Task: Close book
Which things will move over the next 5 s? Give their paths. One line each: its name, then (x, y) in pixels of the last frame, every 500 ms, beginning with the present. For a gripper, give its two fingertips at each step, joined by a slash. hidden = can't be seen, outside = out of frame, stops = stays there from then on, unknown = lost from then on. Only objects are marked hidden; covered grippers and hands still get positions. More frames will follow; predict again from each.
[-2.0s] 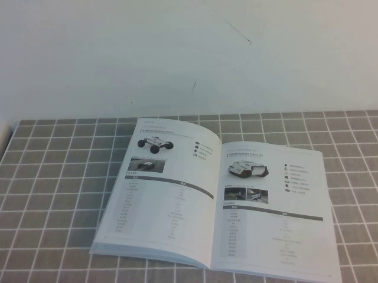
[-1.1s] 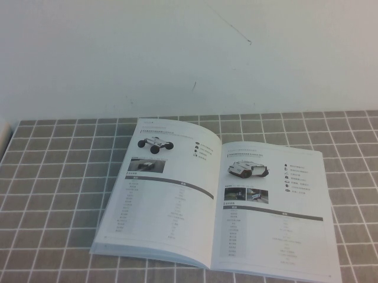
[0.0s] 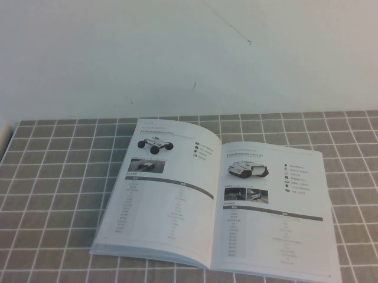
white robot catalog book: (214, 202) (214, 202) (214, 202) (214, 202) (214, 202) (214, 202) (214, 202) (215, 201) (225, 201) (239, 200) (238, 201)
left gripper: outside outside outside (15, 233)/(17, 243) (48, 213)/(48, 227) (82, 193)/(78, 210) (104, 182)/(99, 202) (113, 186)/(105, 205) (132, 184)/(124, 204) (153, 166)/(147, 190) (153, 158)/(148, 179)

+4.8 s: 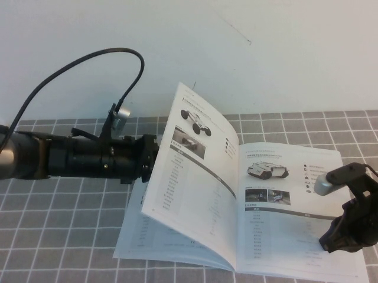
white robot catalog book: (239, 198) (237, 205) (237, 206) (237, 205) (237, 201) (238, 200) (239, 201) (240, 202) (237, 206) stops
left gripper: (161, 149)/(157, 172) (141, 172)/(133, 189) (139, 180)/(130, 197) (144, 187)/(135, 204) (178, 188)/(169, 205) (223, 173)/(216, 187) (234, 159)/(224, 172) (173, 160)/(151, 174) (129, 165)/(106, 186) (137, 162)/(116, 181) (145, 161)/(126, 178)
right gripper: (327, 251)/(320, 241) (325, 253)/(319, 243) (324, 254)/(318, 244) (323, 254)/(318, 245) (322, 254)/(317, 245) (322, 254)/(317, 245) (323, 255)/(318, 245) (327, 233)/(322, 223) (335, 177)/(330, 167) (325, 217)/(319, 208) (318, 241)/(313, 232)

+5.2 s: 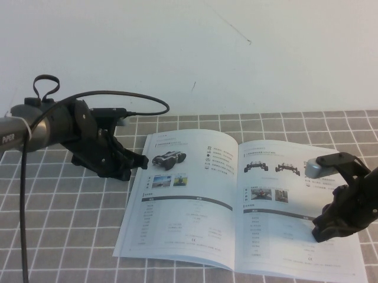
white robot catalog book: (237, 206) (239, 205) (262, 197) (297, 200) (298, 212) stops
left gripper: (147, 162)/(129, 178) (154, 166)/(139, 180) (190, 143)/(177, 165) (253, 138)/(257, 166) (198, 124)/(185, 139) (101, 98)/(97, 113) (57, 141)/(60, 151) (19, 179)/(29, 185) (10, 193)/(20, 199) outside outside
right gripper: (318, 241)/(313, 232) (318, 241)/(313, 232) (318, 241)/(313, 232) (359, 172)/(353, 163) outside outside outside outside outside outside outside

